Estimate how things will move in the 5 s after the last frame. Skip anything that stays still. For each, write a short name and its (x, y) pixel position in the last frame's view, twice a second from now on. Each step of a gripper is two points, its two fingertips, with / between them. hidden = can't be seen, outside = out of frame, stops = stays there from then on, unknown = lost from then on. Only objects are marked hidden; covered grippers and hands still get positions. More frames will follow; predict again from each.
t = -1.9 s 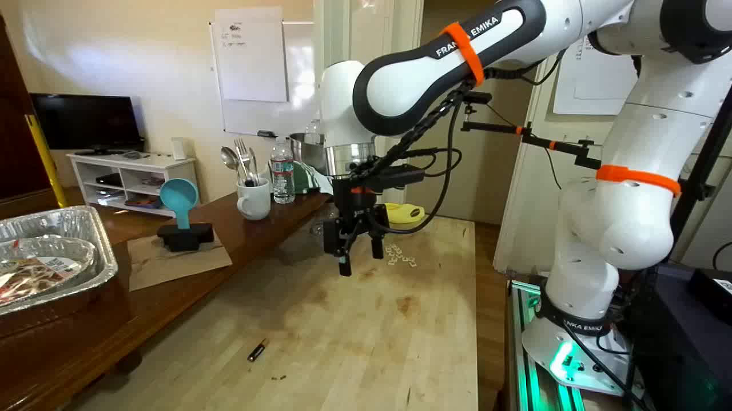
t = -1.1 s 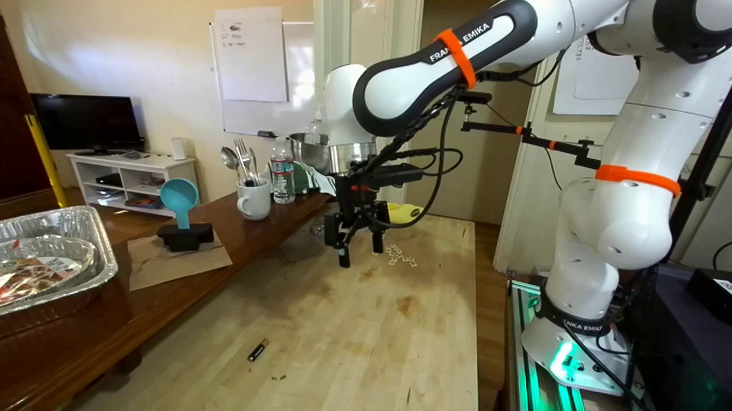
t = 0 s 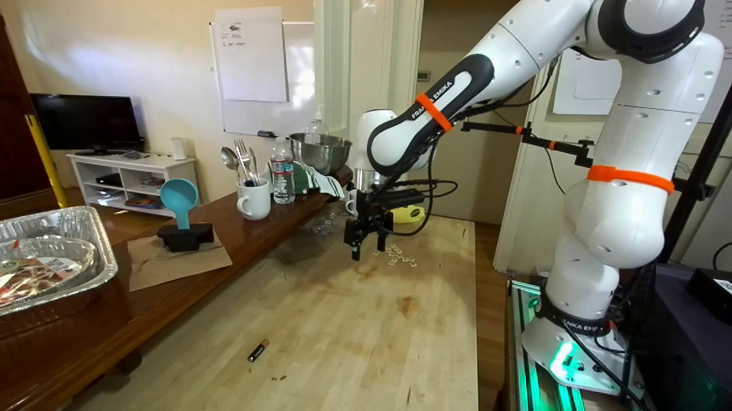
gripper: (380, 250)/(358, 259) (396, 240)/(379, 253) (396, 239)/(380, 252) (393, 237)/(387, 252) (392, 242)/(390, 257) (392, 242)/(390, 258) (389, 246)/(389, 258) (388, 257)/(389, 260) stops

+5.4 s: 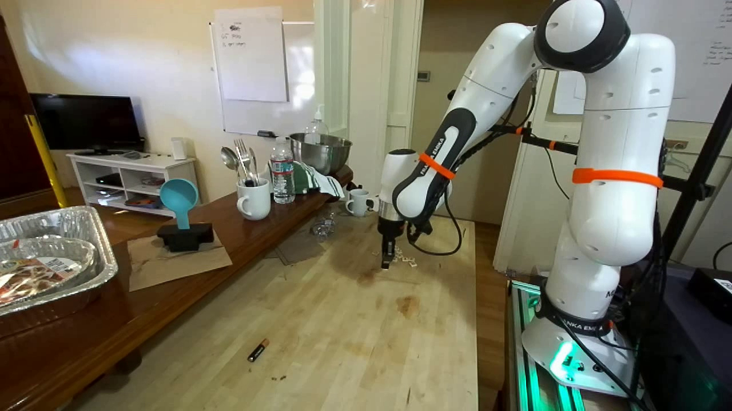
small cream letter tile: (385, 268) (377, 274) (371, 277) stops
gripper: (385, 267)/(385, 267) (375, 276)/(375, 276) (371, 278)/(371, 278) (371, 267)/(371, 267) (382, 258)/(382, 258) (396, 256)/(396, 256) (394, 252)/(394, 252) (395, 257)/(395, 257) (394, 257)/(394, 258) (389, 261)/(389, 262) (387, 267)/(387, 267)

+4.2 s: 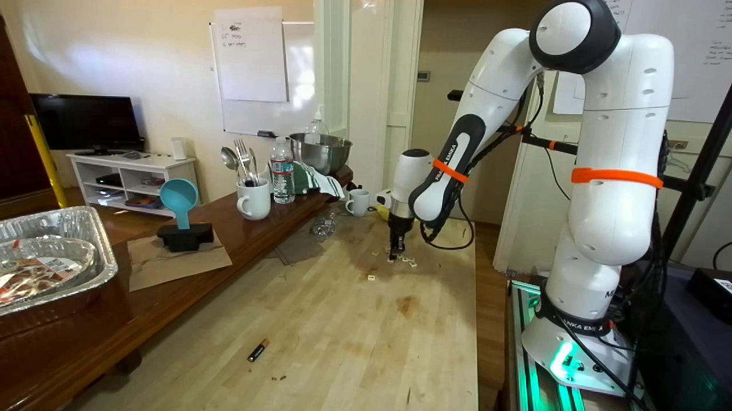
small cream letter tile: (391, 260) (387, 265) (383, 269) (379, 271) (376, 271) stops
gripper: (392, 258)/(392, 258) (388, 264)/(388, 264) (385, 268)/(385, 268) (382, 269)/(382, 269) (379, 270)/(379, 270) (377, 271)/(377, 271) stops

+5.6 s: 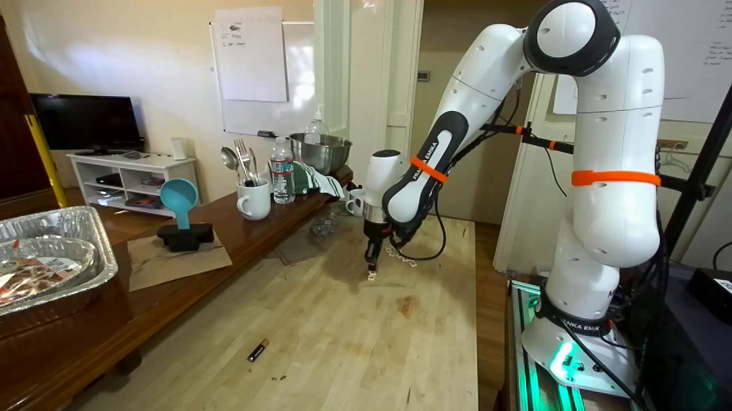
gripper: (372, 269)/(372, 269) (372, 269)/(372, 269) (372, 269)/(372, 269) (374, 270)/(374, 270) (375, 270)/(375, 270) (375, 270)/(375, 271) (374, 271)/(374, 271) (375, 269)/(375, 269) (373, 264)/(373, 264) (378, 253)/(378, 254) (391, 251)/(391, 251)

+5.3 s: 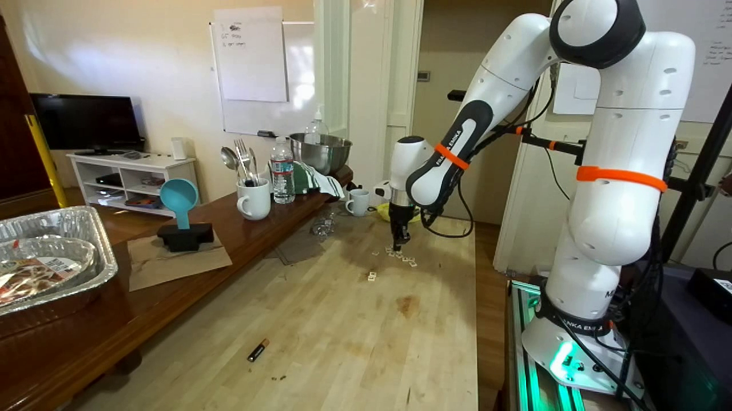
small cream letter tile: (399, 255) (399, 255) (399, 255) (399, 255) (399, 255) (399, 255) (398, 257) (395, 262) (390, 264) stops
gripper: (397, 249)/(397, 250) (398, 246)/(398, 246) (402, 252)/(402, 252) (403, 252)/(403, 252) (401, 253)/(402, 253) (401, 253)/(401, 253) (400, 254)/(400, 254) (398, 259)/(398, 259) (394, 261)/(394, 261) stops

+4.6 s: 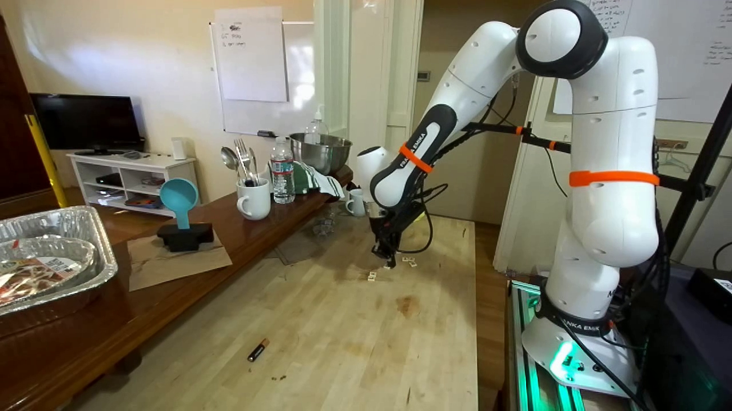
gripper: (393, 265)/(392, 266) (391, 265)/(391, 265) (388, 257)/(388, 257) (382, 259)/(382, 259) (384, 262)/(384, 263) (384, 265)/(384, 265) (384, 265)/(384, 265) (383, 265)/(383, 265) (380, 265)/(380, 265) stops

